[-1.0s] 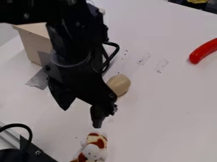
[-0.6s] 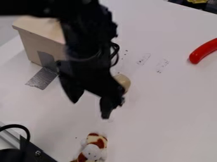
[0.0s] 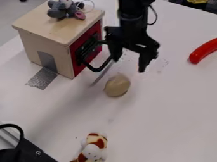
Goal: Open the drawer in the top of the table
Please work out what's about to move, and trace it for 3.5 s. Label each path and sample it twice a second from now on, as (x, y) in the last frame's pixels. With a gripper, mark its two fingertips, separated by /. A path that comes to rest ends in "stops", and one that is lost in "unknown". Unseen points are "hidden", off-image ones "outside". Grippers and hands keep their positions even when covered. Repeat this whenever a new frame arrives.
wooden drawer with red front and black handle: (77, 44) (77, 44) (77, 44) (77, 44) (77, 44) (83, 47) (90, 49) (97, 52)
beige potato: (117, 86) (117, 86) (117, 86) (118, 86) (122, 90) stops
black robot gripper: (116, 61)/(141, 71) (117, 55)/(140, 65) (96, 56)/(119, 66) (95, 66)/(116, 75) (101, 69)/(112, 75) (107, 69)/(122, 75) (113, 68)/(132, 75) (119, 68)/(142, 75)

